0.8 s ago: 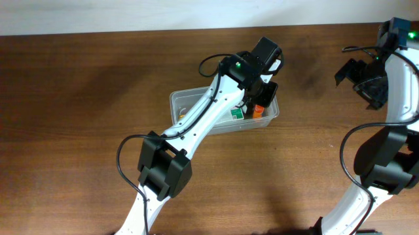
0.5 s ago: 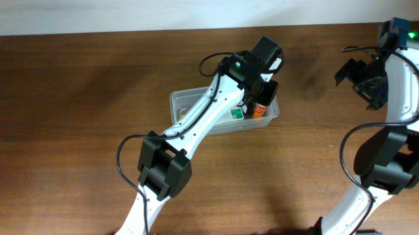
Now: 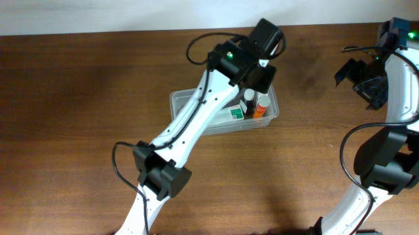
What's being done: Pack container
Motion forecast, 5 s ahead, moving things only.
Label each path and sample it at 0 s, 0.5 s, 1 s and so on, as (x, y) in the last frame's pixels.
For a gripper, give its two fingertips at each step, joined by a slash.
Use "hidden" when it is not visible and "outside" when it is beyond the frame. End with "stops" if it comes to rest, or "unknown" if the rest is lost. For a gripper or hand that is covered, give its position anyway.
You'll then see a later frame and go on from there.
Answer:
robot's left gripper: (250, 76)/(267, 82) (187, 54)/(224, 63) (130, 84)/(179, 93) (116, 147)/(160, 150) (118, 156)/(161, 158) (147, 139)/(181, 149) (142, 152)/(173, 159) (128, 152)/(161, 155) (124, 153)/(156, 156) (108, 152)/(142, 151) (105, 151)/(140, 149)

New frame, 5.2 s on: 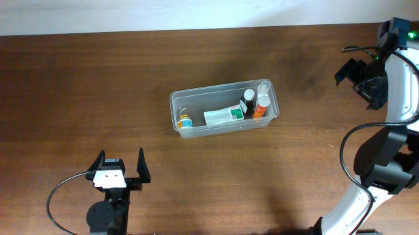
robot's right gripper: (338, 85)/(363, 105) (338, 85)/(363, 105) (338, 85)/(363, 105) (341, 79)/(367, 100) (345, 40)/(382, 63) (342, 90)/(376, 111) (329, 133)/(356, 149) (316, 137)/(341, 148) (306, 140)/(338, 144) stops

